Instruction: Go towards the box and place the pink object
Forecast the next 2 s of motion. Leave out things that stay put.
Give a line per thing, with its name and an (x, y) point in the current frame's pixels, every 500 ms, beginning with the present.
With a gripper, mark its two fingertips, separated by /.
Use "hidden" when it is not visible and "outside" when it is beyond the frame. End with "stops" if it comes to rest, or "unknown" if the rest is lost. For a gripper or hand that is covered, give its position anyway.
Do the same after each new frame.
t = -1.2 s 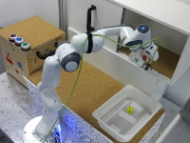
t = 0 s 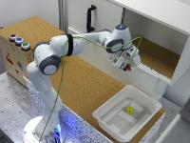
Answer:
pink block: (129, 68) (130, 81) (131, 92) (129, 95) hidden
gripper: (132, 65)/(129, 63) (134, 81)/(130, 79) (133, 91)/(129, 90) (131, 94)/(126, 92) (129, 97)/(125, 96)

